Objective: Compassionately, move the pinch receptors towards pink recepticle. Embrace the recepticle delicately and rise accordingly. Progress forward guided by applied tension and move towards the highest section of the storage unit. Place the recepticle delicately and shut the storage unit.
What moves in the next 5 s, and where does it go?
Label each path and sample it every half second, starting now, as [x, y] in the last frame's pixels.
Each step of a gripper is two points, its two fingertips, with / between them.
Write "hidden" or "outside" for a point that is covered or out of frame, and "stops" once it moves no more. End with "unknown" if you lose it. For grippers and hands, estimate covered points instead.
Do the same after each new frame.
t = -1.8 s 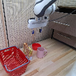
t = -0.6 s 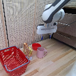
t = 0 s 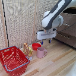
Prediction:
pink mug: [41, 53] [41, 53] [41, 53] [40, 52] [39, 52] [39, 49] [40, 43] [40, 36] [40, 27] [40, 18] [40, 9]
gripper: [50, 42]/[43, 43] [49, 46]/[43, 47] [49, 50]/[43, 52] [45, 50]/[41, 51] [42, 51]/[41, 51] [42, 48]/[42, 48] [43, 42]/[43, 42] [43, 35]/[43, 35] [44, 27]/[44, 28] [43, 18]/[43, 18] [42, 10]/[42, 10]

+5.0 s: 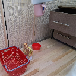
pink mug: [40, 9] [43, 1] [52, 0] [56, 0] [60, 0] [64, 1] [67, 4] [68, 9] [69, 12] hidden hidden
gripper: [42, 10]/[42, 10] outside outside outside outside outside [74, 1]/[74, 1] [74, 9]/[74, 9] [75, 12]/[75, 12] outside/[73, 9] outside/[69, 5]

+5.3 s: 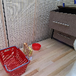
gripper: [75, 2]/[65, 6] [72, 1]/[62, 5] outside/[61, 4] outside/[59, 3] outside/[59, 4] outside/[57, 8] [60, 4]/[55, 13] [58, 11]/[55, 19] [58, 15]/[56, 23] [60, 16]/[58, 24] [65, 19]/[62, 26]

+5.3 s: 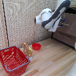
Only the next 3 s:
brown drawer with metal handle: [64, 22] [65, 21] [66, 21] [68, 20] [69, 19] stops
gripper: [64, 21]/[62, 25] [64, 23]/[64, 24] [65, 21]/[65, 23] [69, 20]/[69, 21] [72, 18]/[72, 19] [74, 18]/[74, 19] [73, 18]/[72, 21]

